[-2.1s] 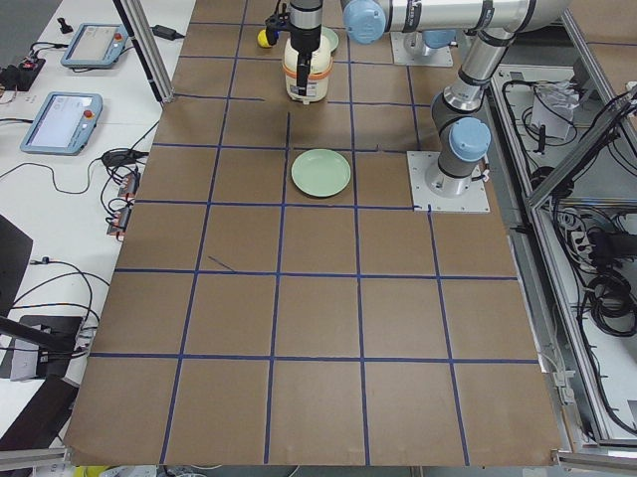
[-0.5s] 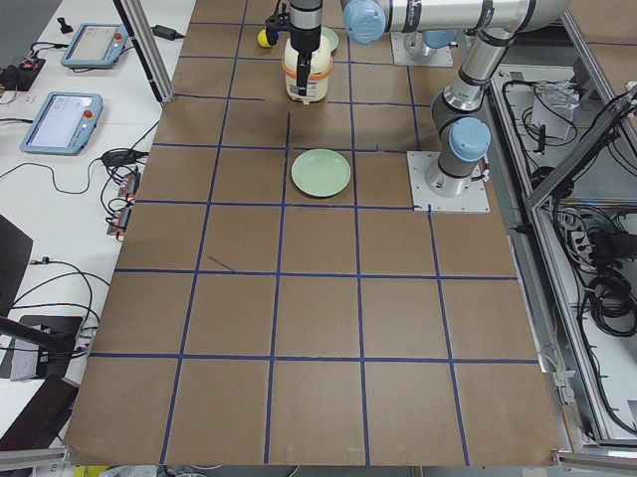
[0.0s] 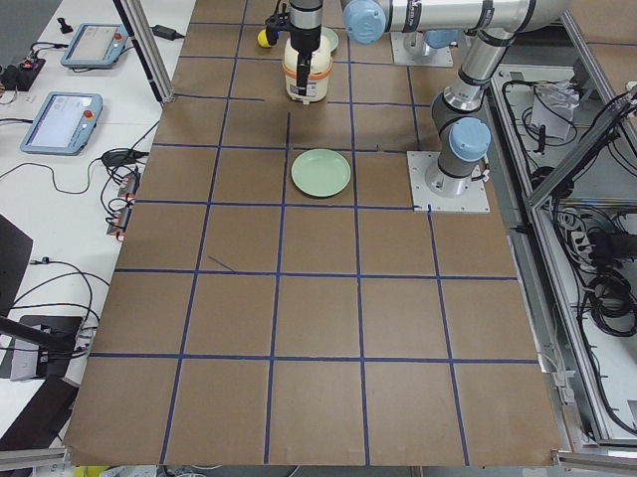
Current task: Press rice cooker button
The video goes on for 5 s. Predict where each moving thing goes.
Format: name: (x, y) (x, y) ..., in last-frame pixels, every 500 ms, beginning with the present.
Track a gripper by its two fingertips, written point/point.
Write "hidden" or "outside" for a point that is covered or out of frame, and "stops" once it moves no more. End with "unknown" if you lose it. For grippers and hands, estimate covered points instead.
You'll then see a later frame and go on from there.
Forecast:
robot's right gripper: (290, 4)/outside (300, 10)/outside (310, 18)/(312, 14) (308, 20)/(309, 18) (303, 25)/(303, 23) (304, 28)/(305, 26) (306, 31)/(306, 30) (305, 31)/(306, 31) (301, 23)/(303, 19) (301, 20)/(306, 10) (295, 13)/(299, 3)

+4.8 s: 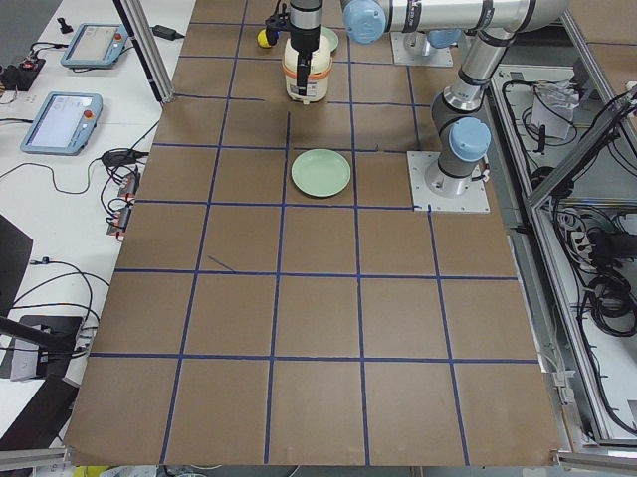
robot's right gripper: (298, 18)/(302, 9) (293, 7)/outside (291, 4)/outside (291, 5)/outside (293, 7)/outside (293, 15)/(297, 6) (297, 27)/(298, 26) (301, 36)/(302, 35) (306, 39)/(306, 38) stops

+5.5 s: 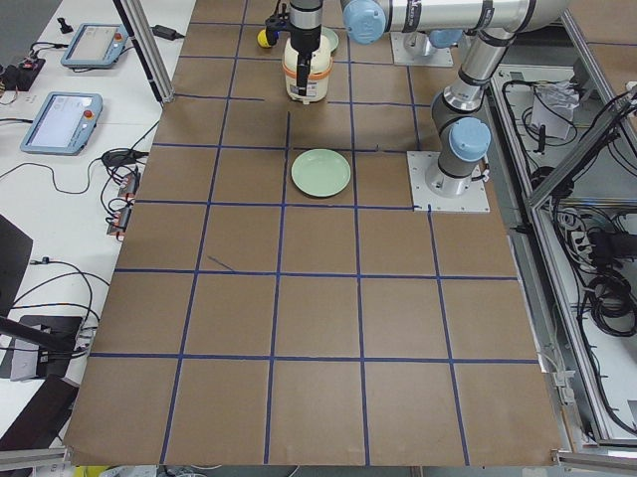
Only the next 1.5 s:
robot's right gripper: (309, 38)/(309, 38) (308, 39)/(309, 38) (298, 20)/(299, 17) outside

